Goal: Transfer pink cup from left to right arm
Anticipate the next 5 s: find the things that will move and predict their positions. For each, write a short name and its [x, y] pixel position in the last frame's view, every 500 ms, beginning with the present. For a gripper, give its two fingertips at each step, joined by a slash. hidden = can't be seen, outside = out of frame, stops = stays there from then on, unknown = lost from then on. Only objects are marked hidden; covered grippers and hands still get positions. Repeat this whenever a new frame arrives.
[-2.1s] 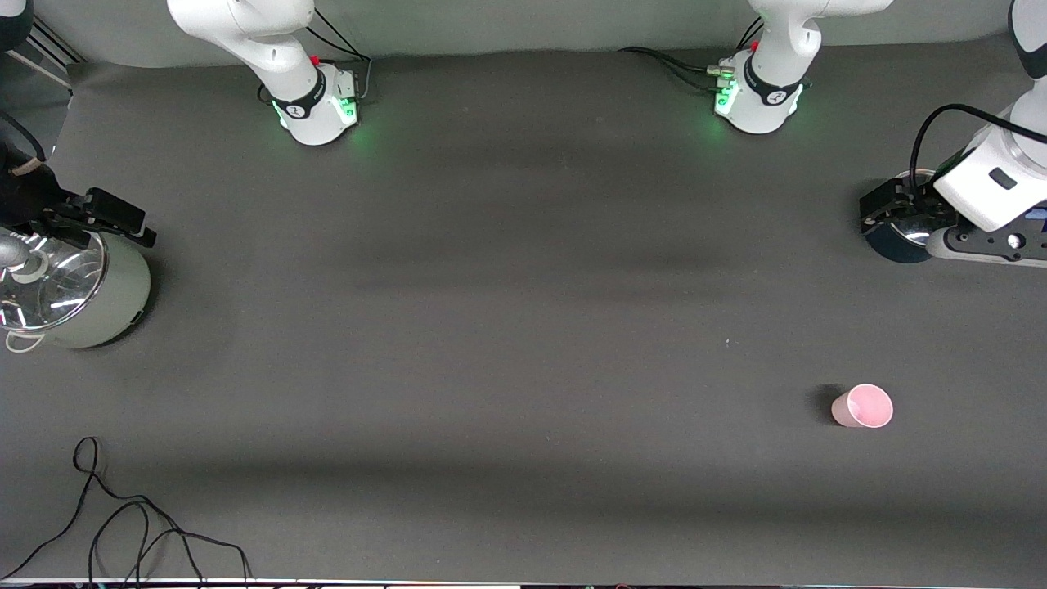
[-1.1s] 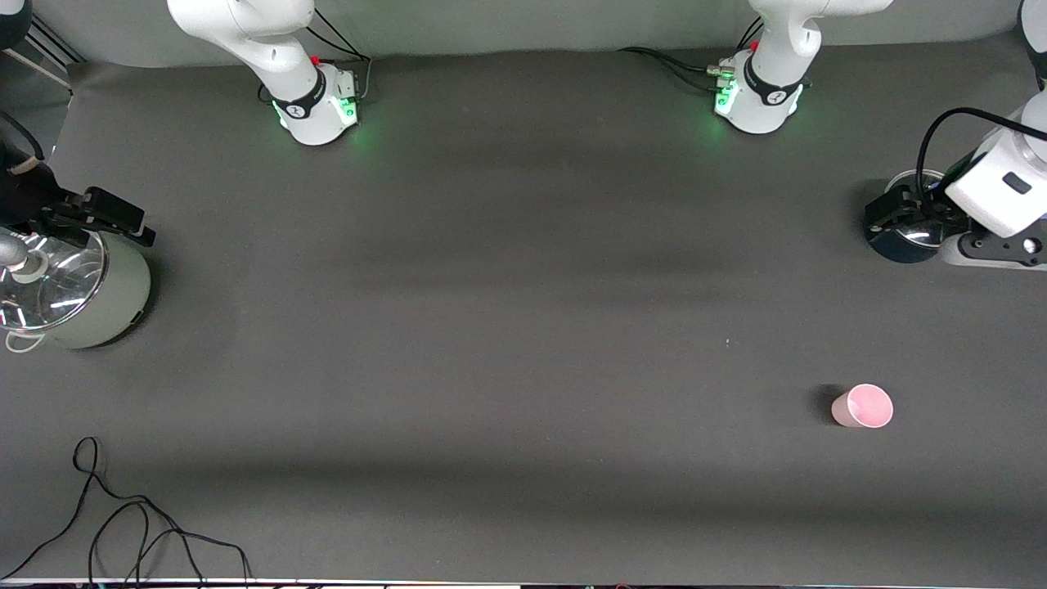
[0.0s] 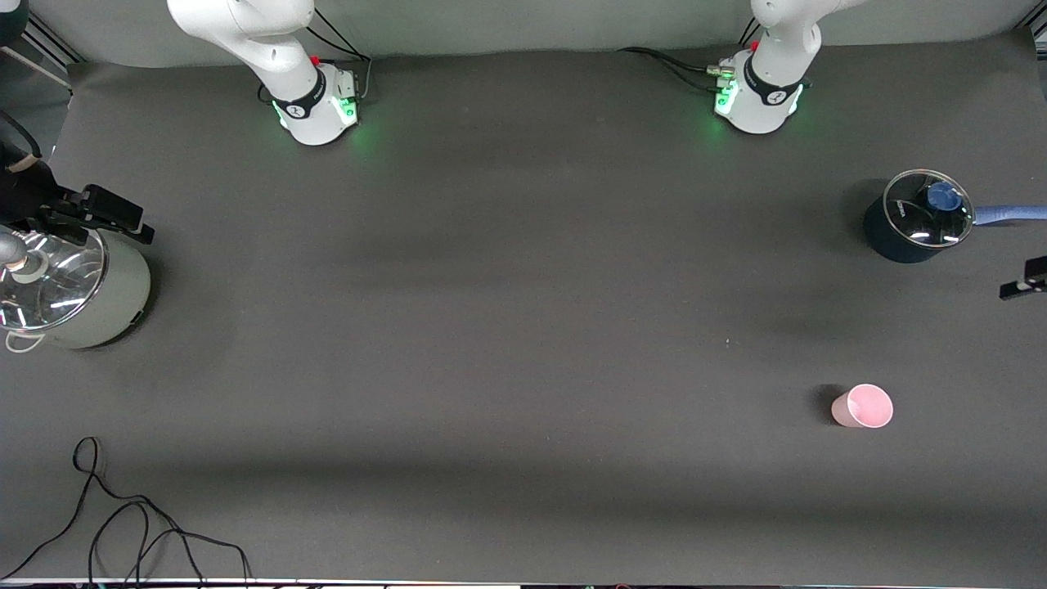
robot's left gripper: [1001, 295]/outside [997, 328]/[1024, 370] [936, 348]/[954, 394] [887, 361]/[904, 406] [878, 368]/[899, 413] [874, 378]/[899, 421] [852, 384]/[876, 427] [846, 385]/[869, 428] [837, 389]/[859, 430] [836, 397]/[852, 427] [851, 403]/[868, 434]

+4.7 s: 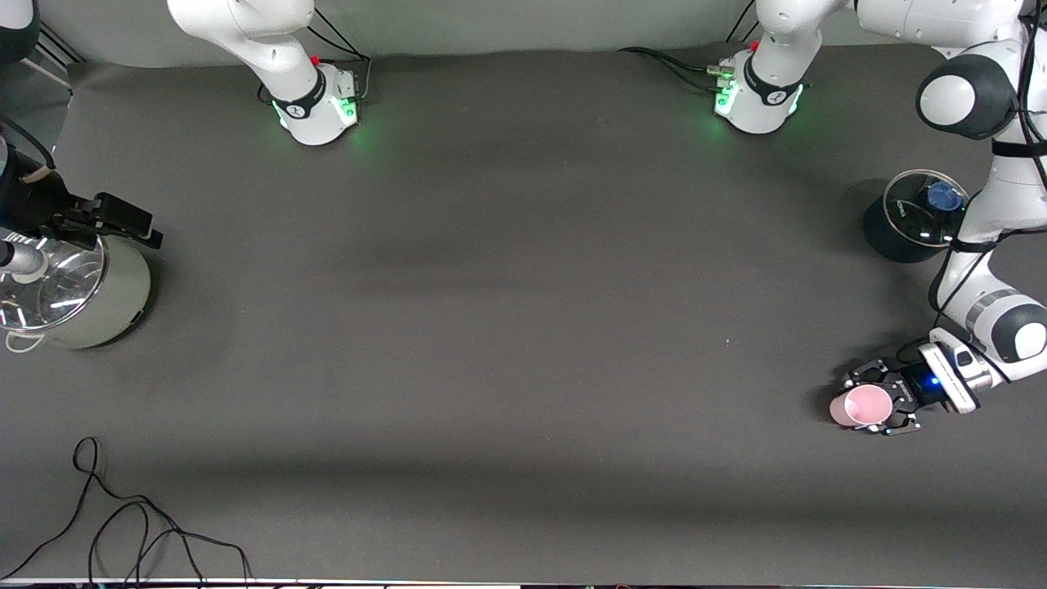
pink cup: [861, 406] [888, 419] [866, 435] [767, 444] [642, 422] [543, 343] [462, 266] [461, 264] [473, 275] [476, 275] [482, 274]
robot's left gripper: [836, 397]/[852, 427] [859, 406]/[876, 438] [838, 414]/[852, 450] [760, 431]/[781, 465] [609, 404]/[637, 435] [506, 317]/[527, 354] [448, 251]/[467, 288] [447, 252]/[468, 288] [457, 264]/[480, 299] stops
robot's right gripper: [97, 244]/[158, 243] [101, 247]/[161, 246] [102, 251]/[162, 250] [97, 252]/[158, 251] [109, 251]/[171, 248] [107, 250]/[170, 247] [114, 248]/[175, 248] [235, 222]/[295, 223] [351, 247]/[407, 255] [376, 257]/[430, 268] [395, 274]/[449, 286]

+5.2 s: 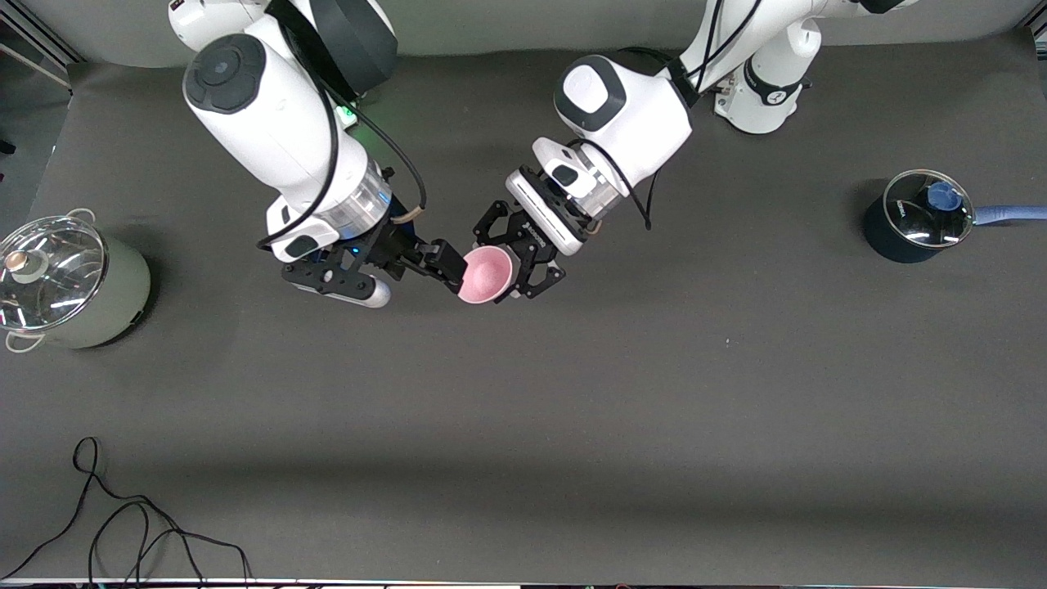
pink cup: [486, 273] [486, 273] [484, 273] [473, 280] [409, 279] [276, 264] [204, 298] [229, 334] [246, 345] stops
robot's left gripper: [467, 268]/[493, 300] [468, 268]/[494, 299] [468, 267]/[494, 298] [464, 263]/[491, 296] [466, 258]/[505, 302] [502, 295]/[549, 334] [637, 389]/[696, 417] [716, 425]/[778, 446] [775, 440]/[832, 465] [822, 433]/[874, 466] [858, 413]/[912, 441]
robot's right gripper: [404, 276]/[457, 288] [419, 280]/[472, 293] [440, 279]/[475, 286] [460, 279]/[466, 280] [428, 278]/[431, 279] [271, 265]/[274, 266] [171, 299]/[175, 299] [216, 343]/[219, 343] [237, 350]/[239, 350] [236, 355]/[239, 355] [227, 354]/[253, 353]

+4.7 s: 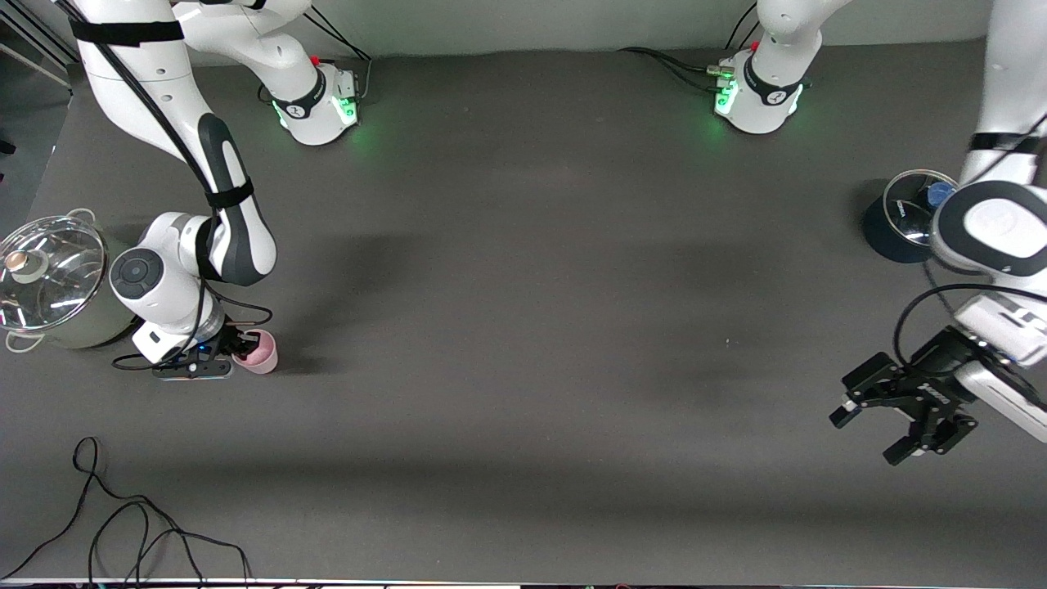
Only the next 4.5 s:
robot's left gripper: [835, 426]/[885, 460] [851, 397]/[904, 419] [858, 347]/[914, 347] [852, 288]/[916, 288] [845, 270]/[910, 270] [859, 267]/[925, 267] [857, 258]/[925, 260] [863, 244]/[932, 250] stops
robot's right gripper: [237, 356]/[242, 356] [220, 350]/[256, 349] [172, 336]/[219, 335] [70, 294]/[127, 291] [24, 277]/[83, 278] [32, 270]/[92, 270] [26, 263]/[92, 261] [48, 241]/[112, 238] [52, 241]/[117, 240] [68, 252]/[131, 251]

